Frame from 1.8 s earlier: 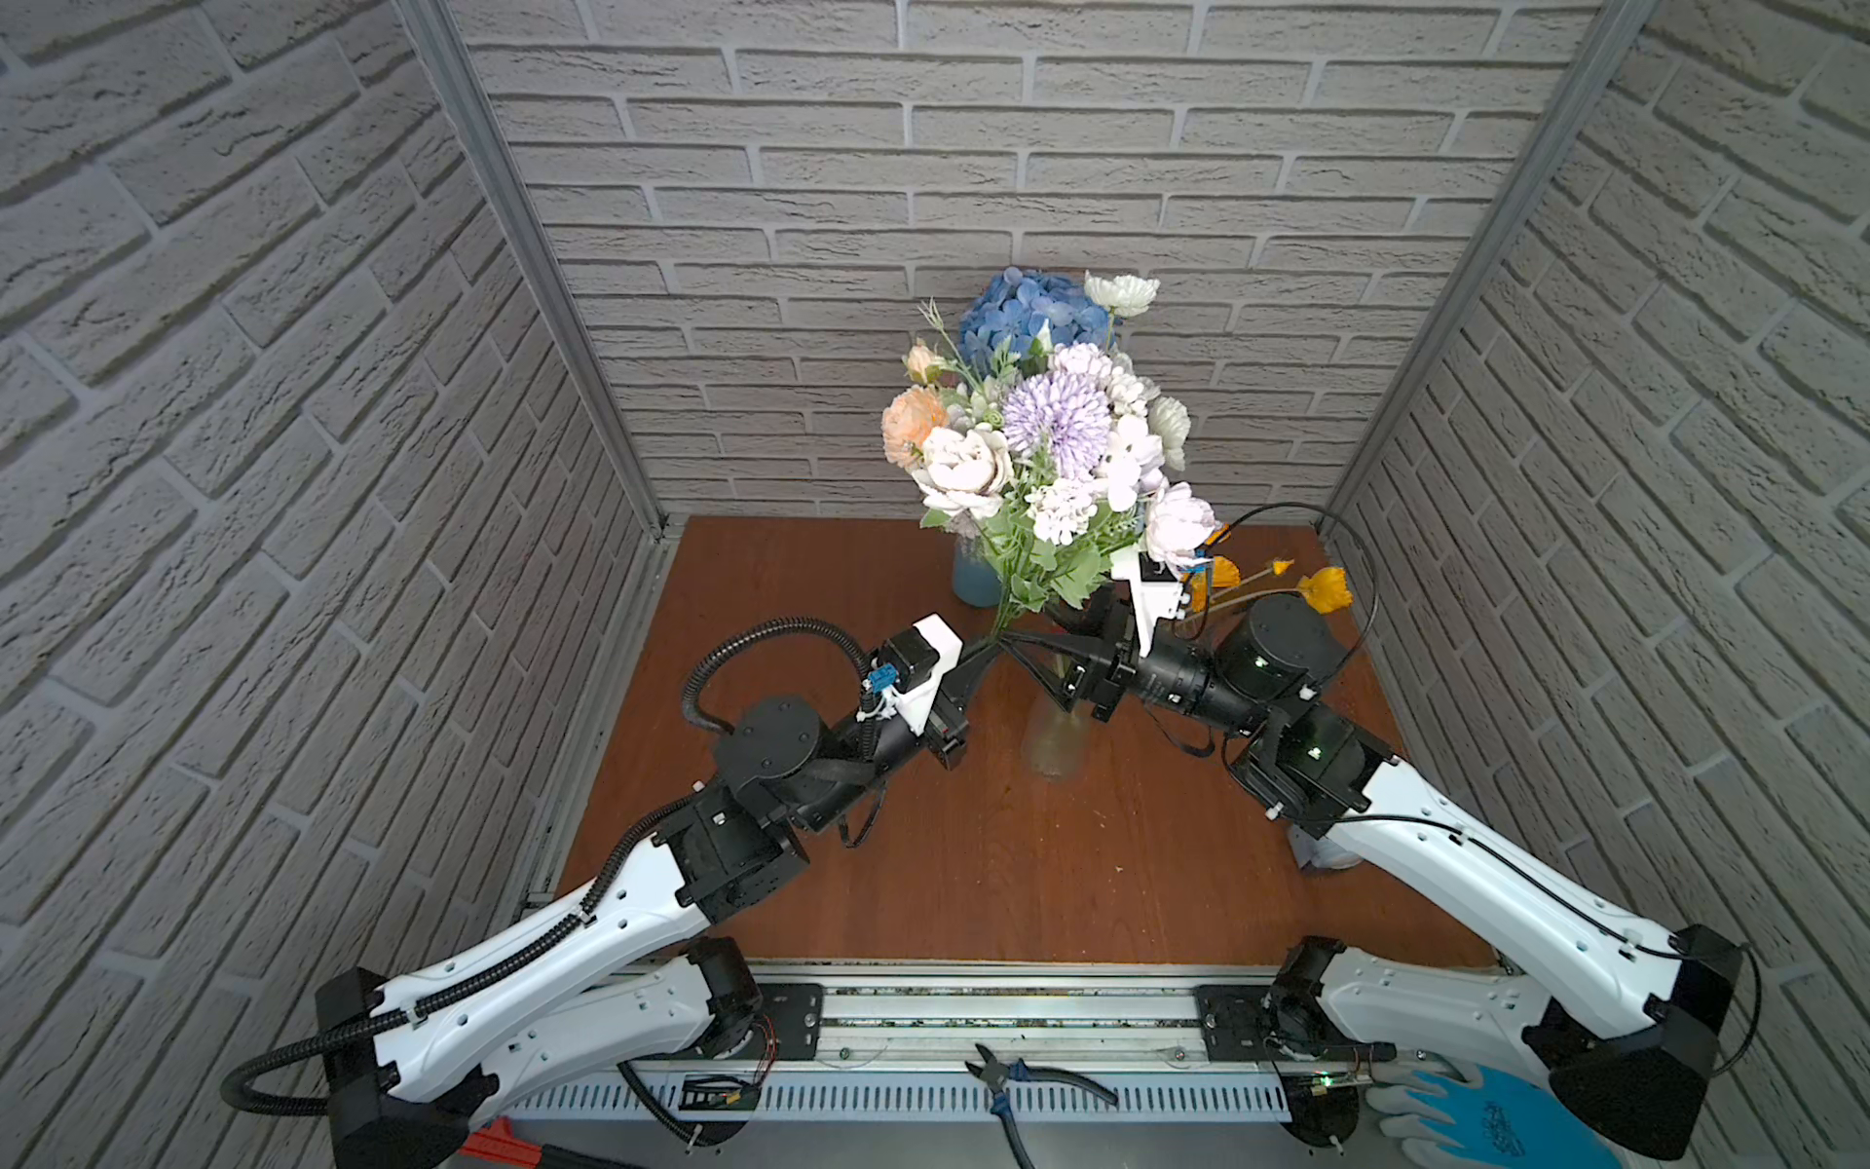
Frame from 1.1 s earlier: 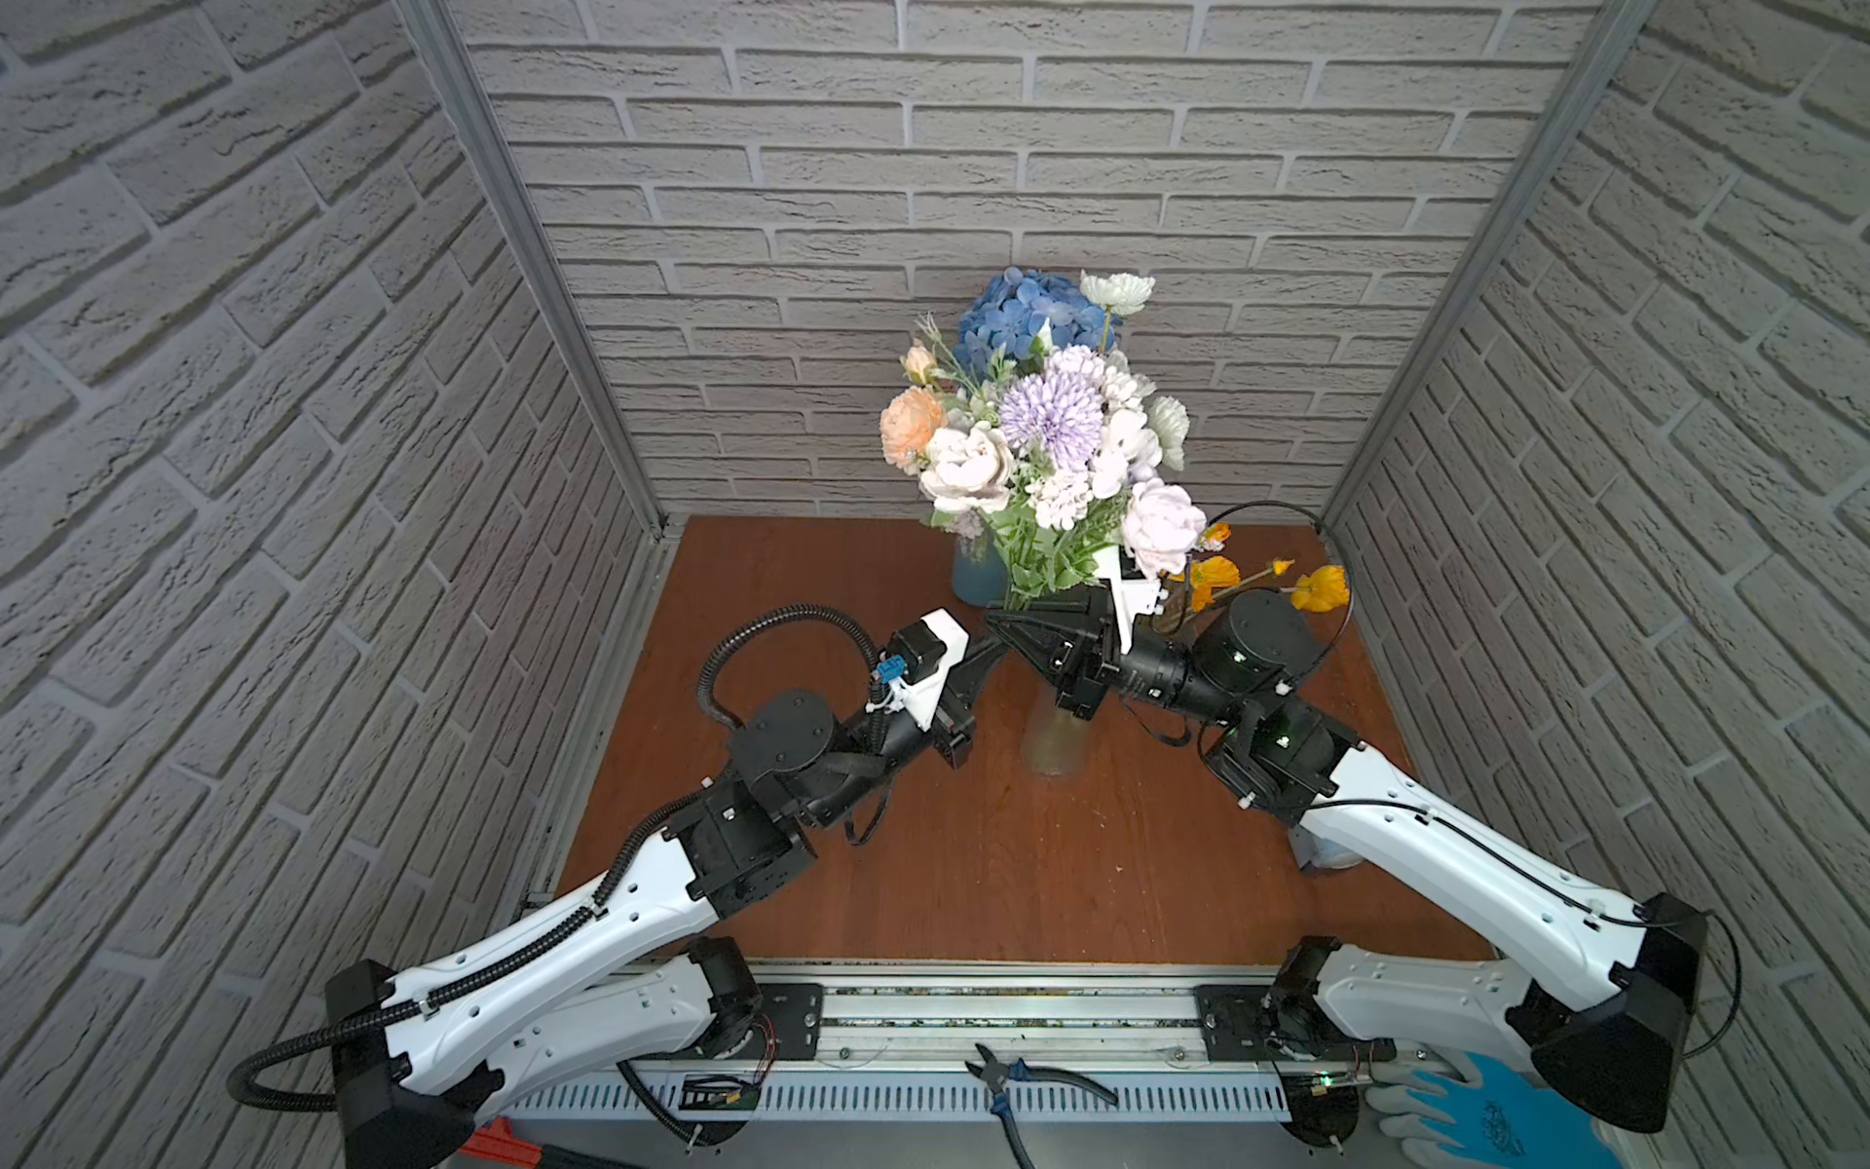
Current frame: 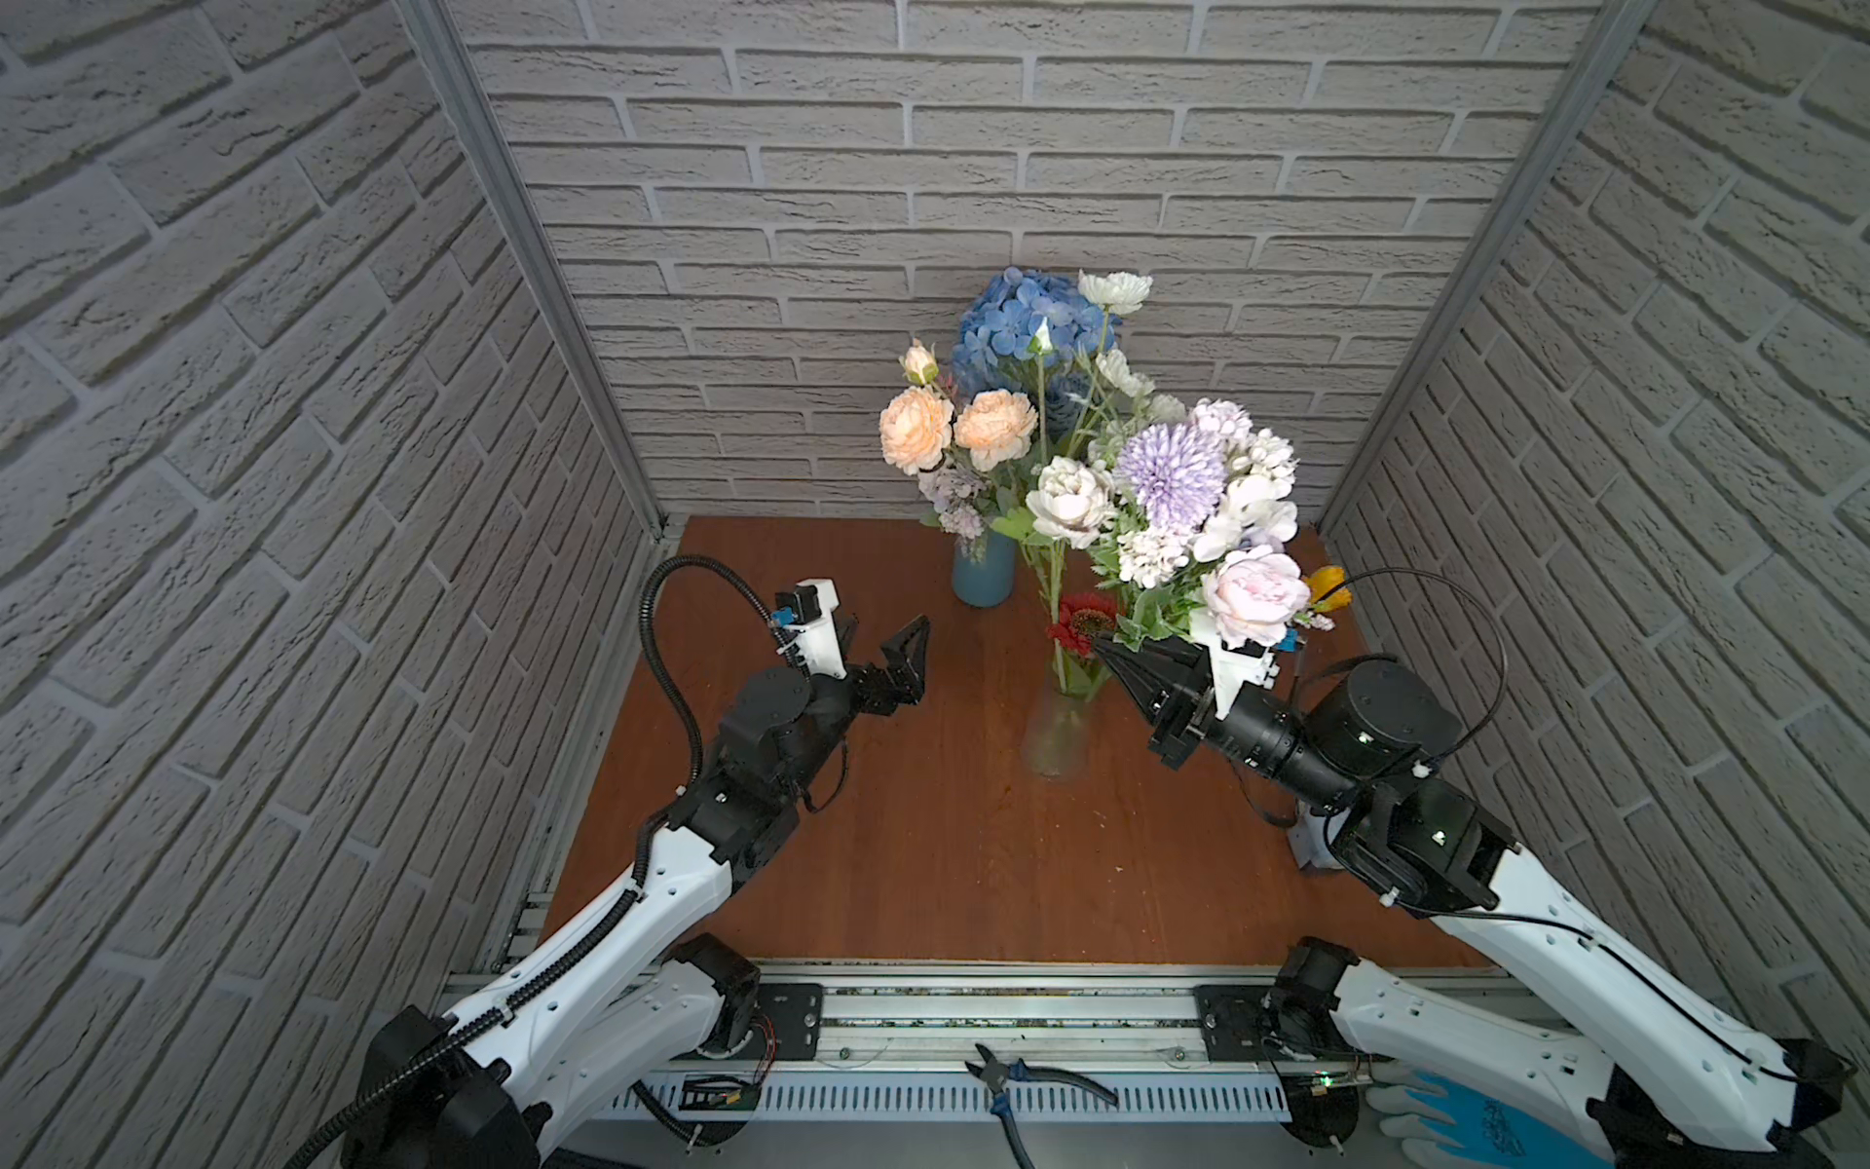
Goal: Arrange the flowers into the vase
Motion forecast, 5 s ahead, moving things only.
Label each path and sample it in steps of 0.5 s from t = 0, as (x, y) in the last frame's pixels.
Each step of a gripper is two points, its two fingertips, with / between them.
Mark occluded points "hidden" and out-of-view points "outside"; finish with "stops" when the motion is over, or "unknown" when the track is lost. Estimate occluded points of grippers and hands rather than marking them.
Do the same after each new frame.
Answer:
lilac and pink bouquet: (1169, 529) (1066, 599) (1014, 615) (1008, 628) (1021, 633) (1043, 629) (1050, 660) (1051, 672) (1064, 660) (1058, 669) (1045, 661)
robot's left gripper: (861, 619)/(924, 618) (867, 624)/(928, 619) (867, 627)/(928, 622) (887, 622)/(945, 618) (902, 613)/(959, 612) (923, 606)/(979, 611) stops
robot's right gripper: (1092, 643)/(1095, 638) (1061, 686)/(1064, 682) (1027, 672)/(1029, 667) (1032, 661)/(1035, 657) (1037, 672)/(1040, 668) (1055, 680)/(1058, 676) (1049, 697)/(1075, 672) (1047, 698)/(1075, 669) (1066, 682)/(1072, 676) (1066, 702)/(1088, 682) (1054, 691)/(1073, 671)

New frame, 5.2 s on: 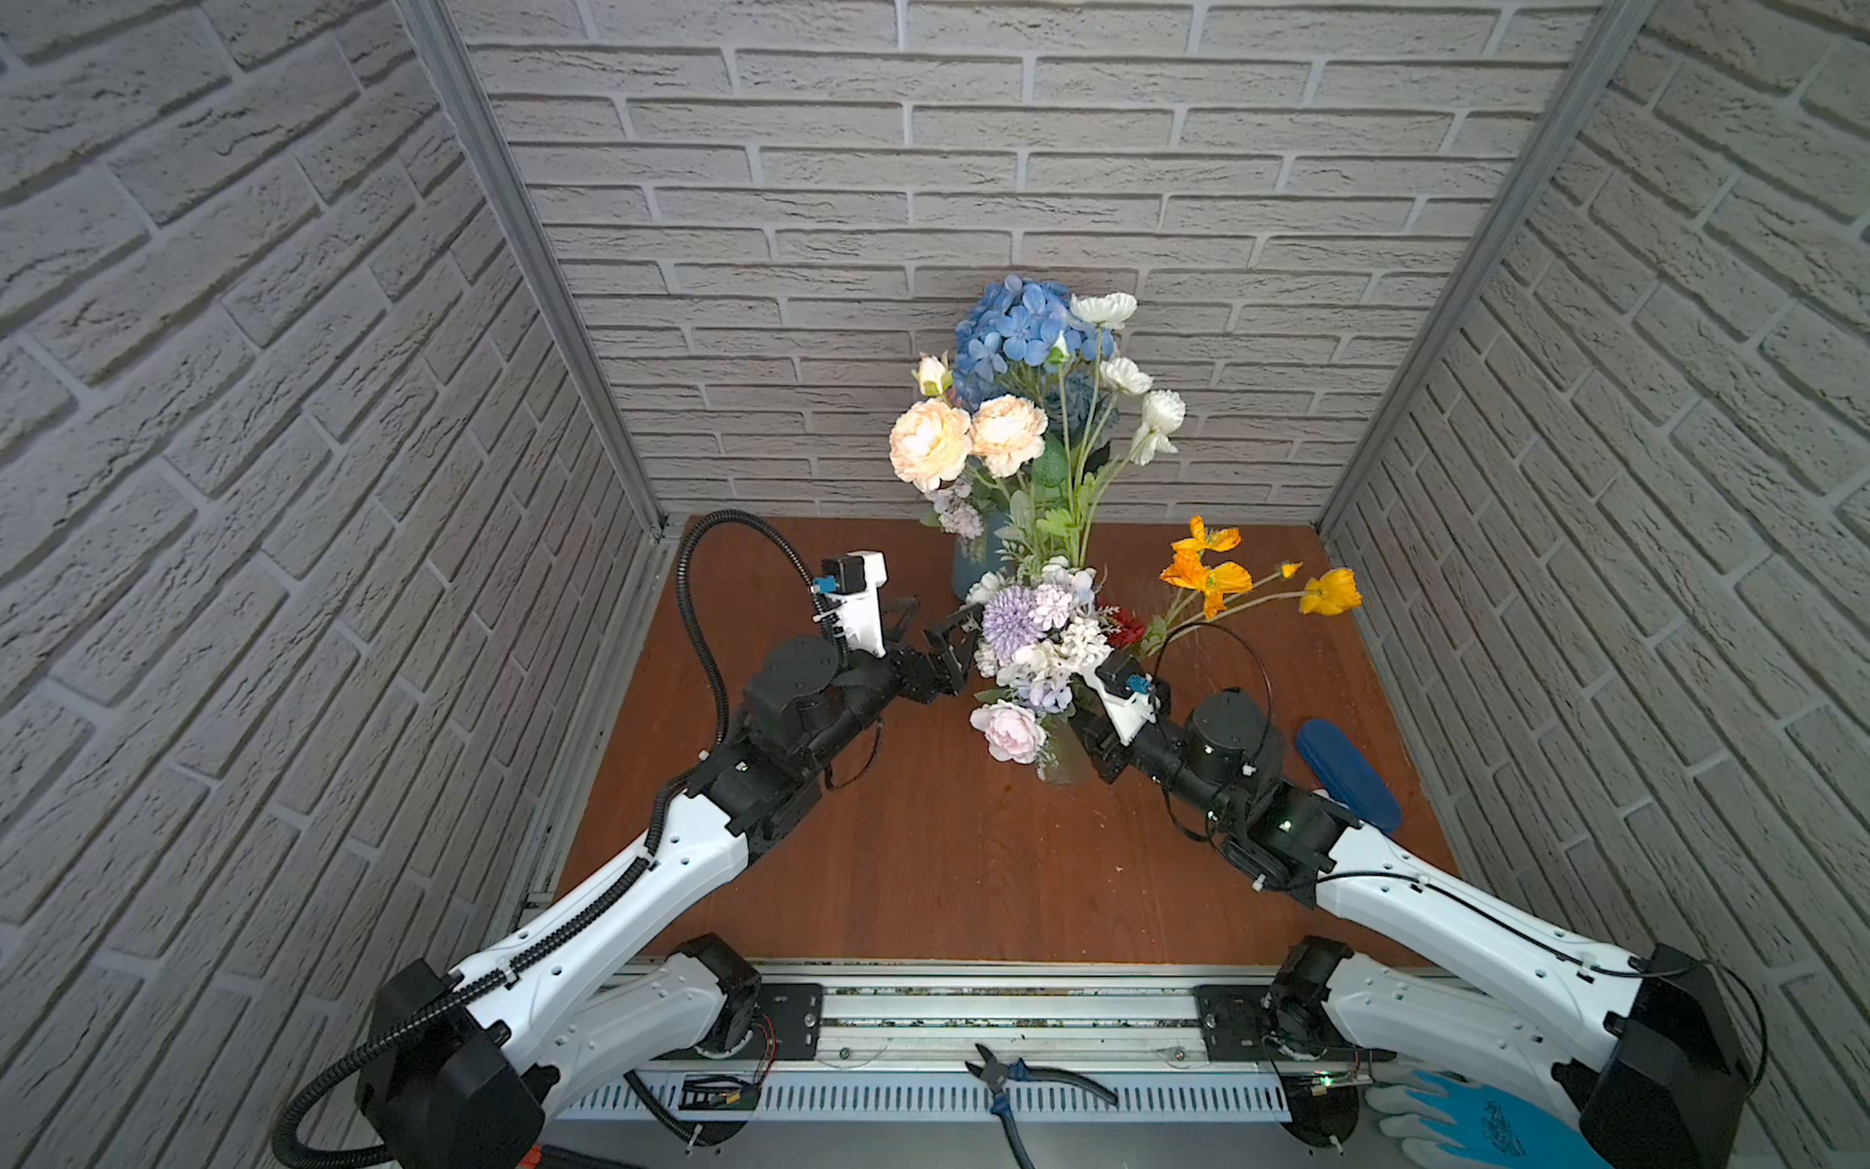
robot's left gripper: (925, 603)/(982, 609) (926, 605)/(983, 610) (926, 605)/(984, 610) (926, 605)/(984, 610) (925, 604)/(983, 610) (921, 604)/(979, 610) (918, 608)/(975, 613) (904, 608)/(963, 612) (881, 608)/(940, 607) (875, 612)/(934, 611) (867, 636)/(927, 632)
robot's right gripper: (1048, 695)/(1068, 674) (1063, 713)/(1088, 685) (1035, 704)/(1061, 675) (1052, 666)/(1056, 663) (1072, 685)/(1075, 682) (1077, 694)/(1081, 692) (1078, 700)/(1082, 698) (1065, 726)/(1092, 707) (1094, 782)/(1156, 737) (1061, 768)/(1124, 731) (1053, 726)/(1121, 697)

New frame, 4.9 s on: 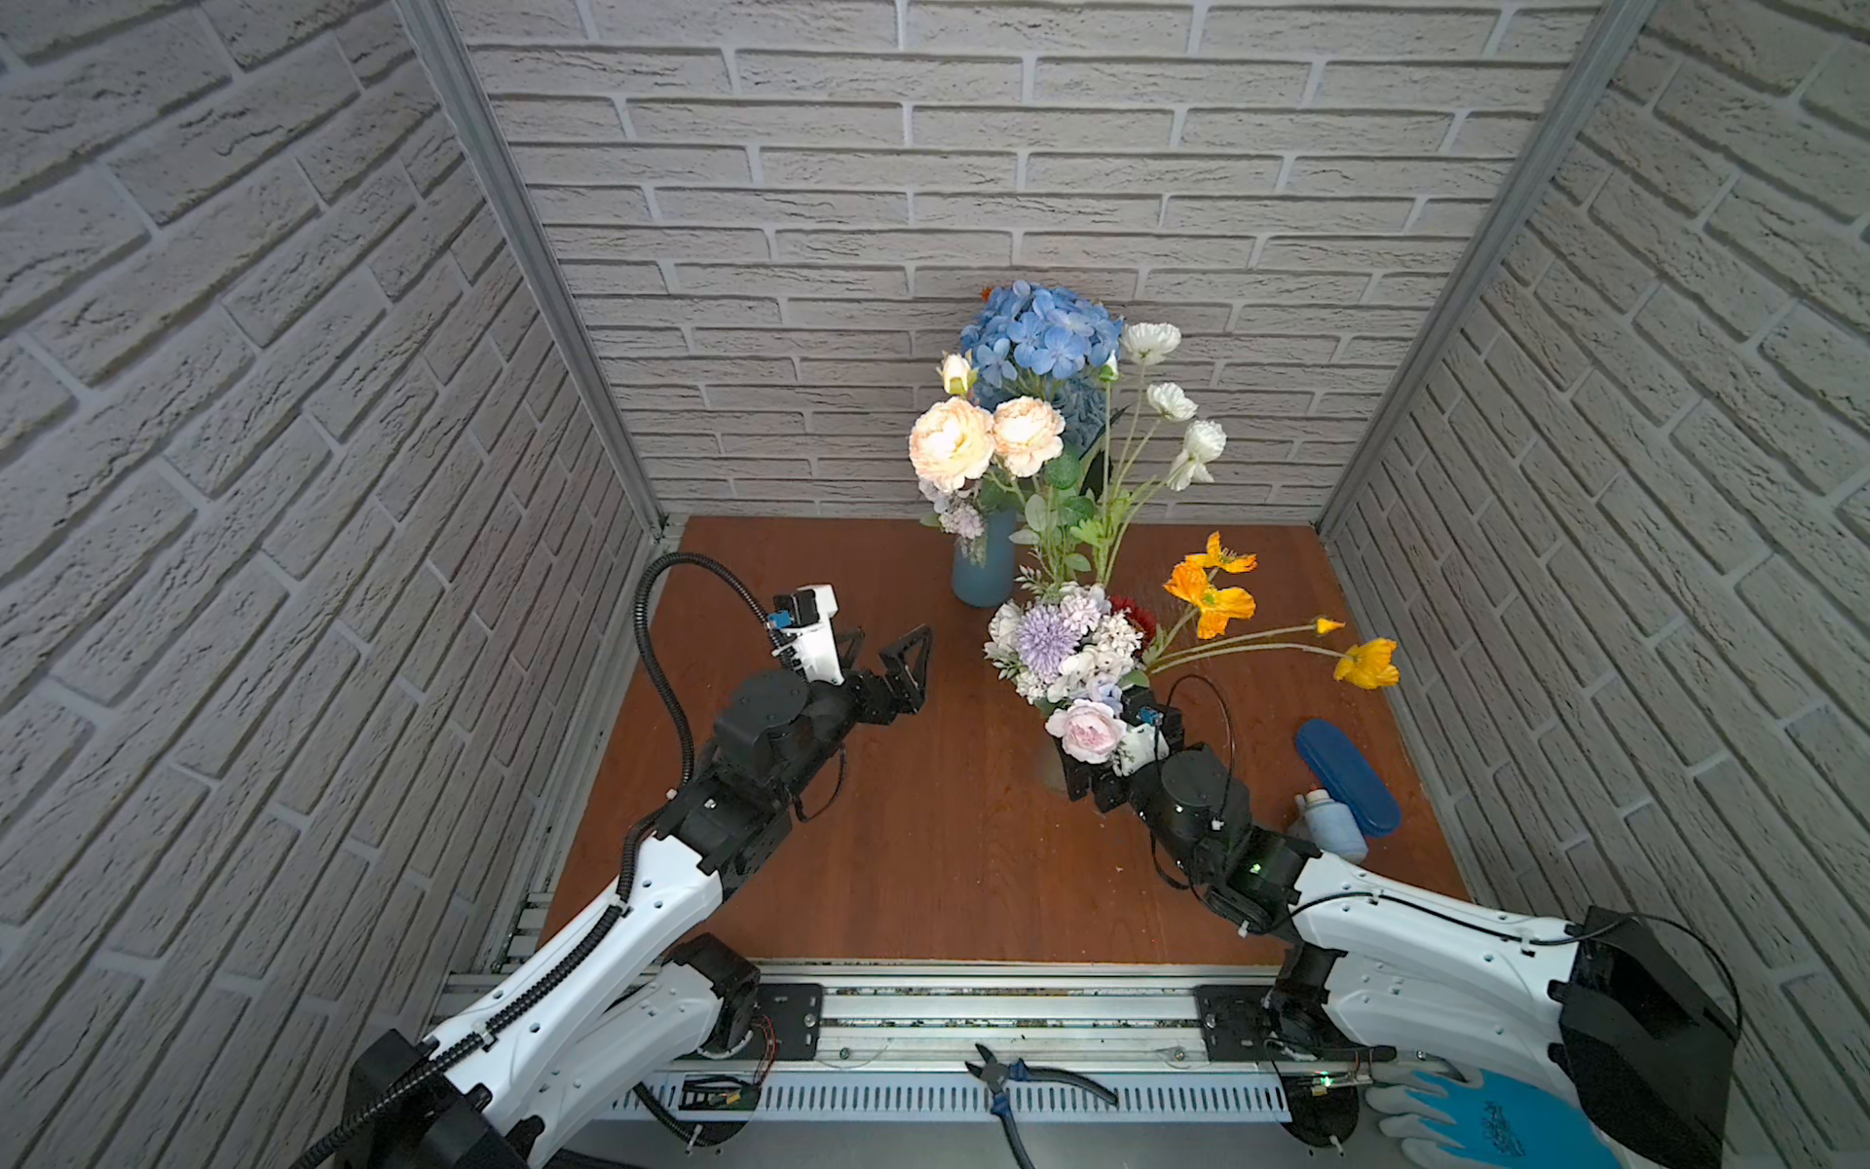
lilac and pink bouquet: (1069, 669) (1073, 666) (1081, 660) (1133, 615) (1157, 578) (1165, 535) (1172, 513) stops
clear glass vase: (1072, 742) (1076, 740) (1084, 736) (1126, 701) (1148, 670) (1155, 633) stops
robot's left gripper: (867, 632)/(926, 628) (866, 637)/(925, 632) (865, 637)/(924, 632) (863, 637)/(922, 631) (858, 636)/(918, 630) (857, 638)/(918, 632) (857, 636)/(918, 629) (856, 637)/(917, 630) (828, 636)/(893, 628) (700, 676)/(776, 649) (666, 695)/(742, 669)
robot's right gripper: (1054, 732)/(1121, 700) (1047, 709)/(1116, 683) (1065, 695)/(1115, 678) (1118, 650)/(1169, 643) (1143, 618)/(1194, 617) (1154, 578)/(1203, 581) (1156, 556)/(1206, 559) (1147, 573)/(1214, 576) (1164, 592)/(1237, 594) (1179, 690)/(1252, 686) (1160, 706)/(1228, 696)

